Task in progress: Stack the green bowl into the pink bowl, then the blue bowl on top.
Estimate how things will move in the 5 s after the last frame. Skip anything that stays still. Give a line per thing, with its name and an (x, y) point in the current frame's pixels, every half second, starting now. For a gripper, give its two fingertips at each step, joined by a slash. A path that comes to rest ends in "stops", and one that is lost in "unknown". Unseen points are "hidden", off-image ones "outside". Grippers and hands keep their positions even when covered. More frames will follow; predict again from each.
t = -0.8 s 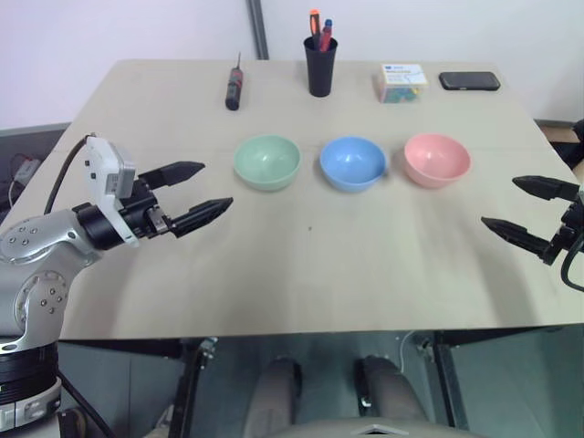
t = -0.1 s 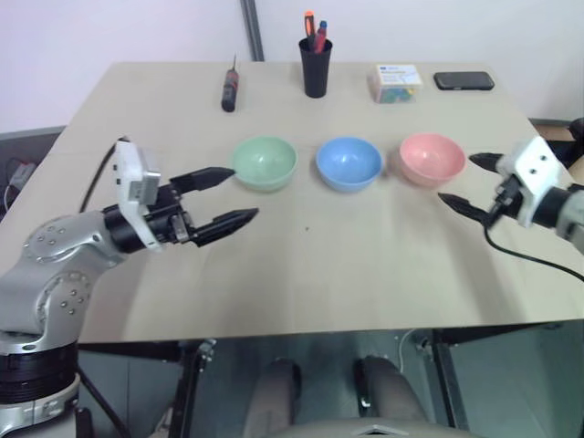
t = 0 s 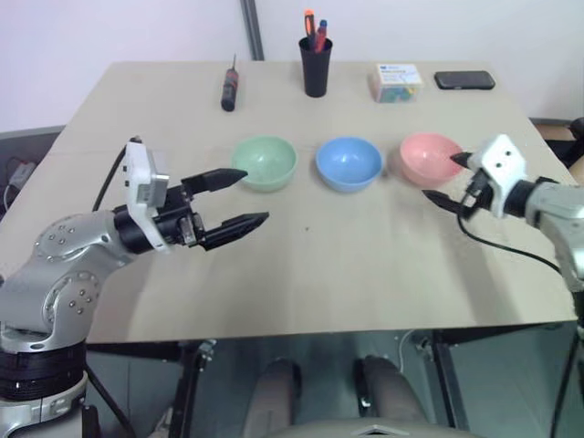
pink bowl: (433, 160) (440, 155) (369, 209) (339, 232) (343, 232) stops
green bowl: (264, 162) (264, 162) (264, 162) (264, 162) (266, 161) (268, 160) (292, 167) (333, 197) (343, 218) (344, 229) (344, 229)
left gripper: (248, 173)/(269, 214) (258, 180)/(277, 226) (246, 182)/(266, 226) (245, 180)/(264, 221) (255, 176)/(268, 210) (265, 172)/(273, 200) (289, 196)/(293, 206) (317, 229)/(320, 238) (312, 199)/(316, 232) (269, 173)/(287, 217) (244, 186)/(270, 226)
right gripper: (450, 157)/(422, 191) (420, 170)/(412, 179) (355, 230)/(352, 242) (344, 232)/(337, 260) (372, 198)/(355, 236) (401, 163)/(374, 211) (429, 175)/(399, 220) (461, 206)/(427, 252) (451, 192)/(422, 237) (400, 158)/(384, 203) (374, 175)/(369, 195)

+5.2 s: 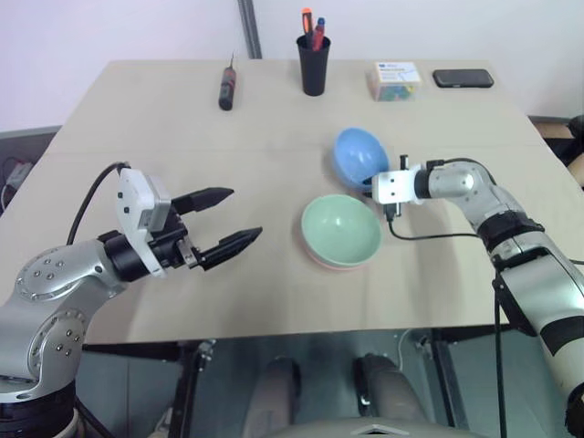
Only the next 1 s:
blue bowl: (360, 160) (381, 141) (347, 227)
left gripper: (235, 191)/(263, 229) (248, 184)/(275, 222) (251, 179)/(276, 217)
right gripper: (363, 182)/(362, 193) (389, 179)/(383, 189) (355, 235)/(358, 263)

